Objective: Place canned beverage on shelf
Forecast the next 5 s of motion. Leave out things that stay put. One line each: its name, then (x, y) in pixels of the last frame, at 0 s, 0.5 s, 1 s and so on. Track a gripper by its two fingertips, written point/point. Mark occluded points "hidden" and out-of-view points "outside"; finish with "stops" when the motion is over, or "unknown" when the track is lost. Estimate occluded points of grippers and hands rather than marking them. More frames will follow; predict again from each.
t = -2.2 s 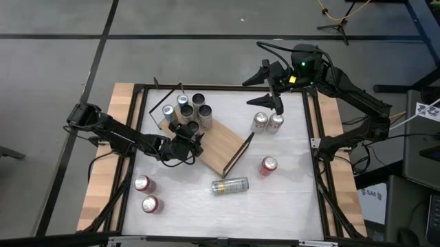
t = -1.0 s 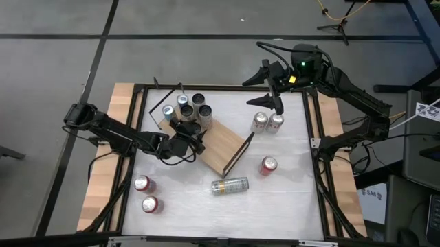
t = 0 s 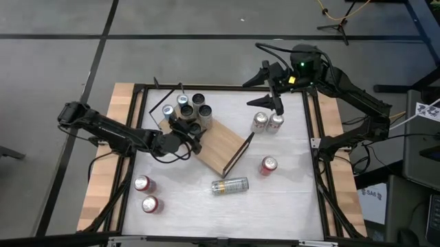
robot's left gripper: (197, 119)/(206, 129) (194, 117)/(203, 128) (190, 130)/(198, 141) (189, 128)/(197, 138) (189, 124)/(198, 134) (188, 125)/(197, 137) (186, 127)/(195, 138) (190, 128)/(199, 139) (190, 125)/(200, 134) (190, 122)/(200, 130) (187, 121)/(197, 130)

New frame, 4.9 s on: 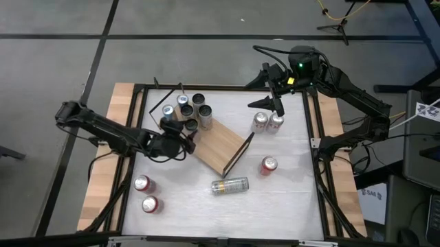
robot's left gripper: (188, 122)/(198, 130) (185, 121)/(193, 131) (187, 129)/(193, 142) (187, 138)/(192, 152) (185, 144)/(189, 158) (189, 149)/(193, 164) (191, 152)/(195, 167) (192, 154)/(195, 169) (203, 174)/(203, 189) (206, 183)/(207, 197) (209, 180)/(211, 193)
robot's right gripper: (248, 104)/(244, 88) (251, 118)/(243, 102) (249, 160)/(243, 140) (257, 215)/(246, 196) (250, 202)/(246, 184) (248, 195)/(245, 178) (246, 192)/(244, 176) (244, 190)/(243, 174) (244, 190)/(243, 175) stops

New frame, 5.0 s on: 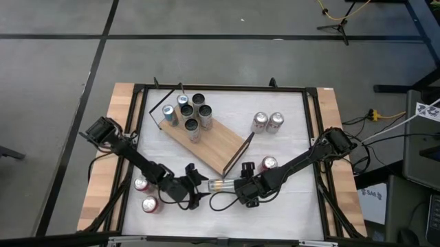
tall silver can with yellow band: (227, 185) (222, 188) (217, 190) (216, 189) (216, 187) (216, 187) (216, 188) (214, 193) (214, 200) (214, 206) (215, 210)
robot's left gripper: (209, 180)/(211, 193) (209, 182)/(210, 195) (208, 183)/(209, 196) (209, 182)/(210, 196) (209, 182)/(210, 195) (208, 187)/(208, 200) (209, 183)/(211, 196) (208, 185)/(209, 198) (203, 188)/(204, 201) (203, 189)/(203, 203) (203, 193)/(203, 207)
robot's right gripper: (241, 189)/(240, 177) (236, 193)/(235, 181) (229, 196)/(227, 184) (222, 195)/(221, 182) (218, 194)/(217, 181) (217, 193)/(216, 179) (219, 193)/(219, 180) (220, 195)/(219, 182) (222, 200)/(220, 187) (224, 204)/(222, 191) (228, 210)/(226, 198)

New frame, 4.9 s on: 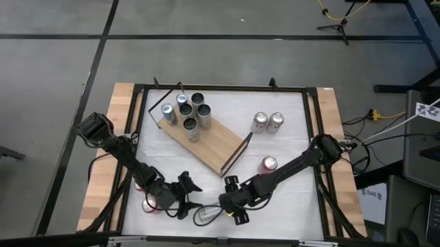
tall silver can with yellow band: (215, 210) (214, 211) (213, 211) (213, 210) (213, 210) (216, 208) (222, 204) (226, 200) (226, 199) (220, 202) (217, 209)
robot's left gripper: (203, 191)/(203, 205) (203, 197)/(202, 211) (202, 200)/(201, 214) (198, 205)/(195, 220) (199, 207)/(197, 221) (204, 203)/(202, 217) (207, 194)/(207, 208) (208, 188)/(210, 202) (209, 188)/(211, 202) (203, 191)/(203, 206) (197, 194)/(196, 211)
robot's right gripper: (228, 210)/(226, 197) (228, 212)/(226, 199) (227, 210)/(225, 198) (227, 211)/(225, 198) (227, 211)/(225, 199) (228, 212)/(225, 198) (229, 213)/(225, 195) (231, 207)/(228, 189) (232, 203)/(230, 191) (229, 204)/(228, 193) (218, 212)/(215, 201)

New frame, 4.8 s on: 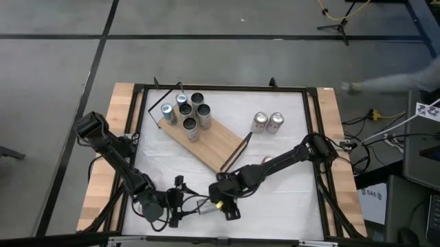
tall silver can with yellow band: (216, 204) (219, 215) (218, 214) (215, 206) (214, 206) (213, 205) stops
robot's right gripper: (220, 208)/(218, 196) (222, 218)/(217, 207) (225, 221)/(222, 213) (218, 212)/(217, 205) (217, 212)/(217, 204) (217, 211)/(216, 204) (215, 212)/(214, 205) (215, 212)/(214, 205) (214, 212)/(214, 205) stops

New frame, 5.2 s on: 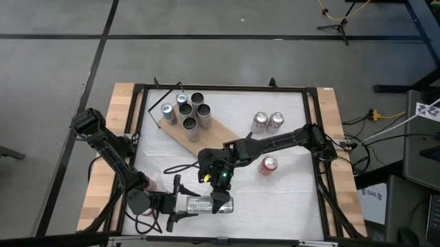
tall silver can with yellow band: (210, 205) (211, 205) (215, 206) (206, 182) (195, 158) (184, 137) (178, 121) stops
robot's left gripper: (201, 196)/(199, 211) (201, 196)/(199, 211) (205, 198)/(203, 215) (202, 178)/(202, 194) (173, 151)/(179, 162) (169, 142)/(176, 151) (163, 130)/(171, 137) (169, 121)/(177, 128) stops
robot's right gripper: (213, 211)/(213, 204) (212, 212)/(213, 201) (228, 195)/(224, 177) (252, 169)/(247, 148) (265, 166)/(259, 145) stops

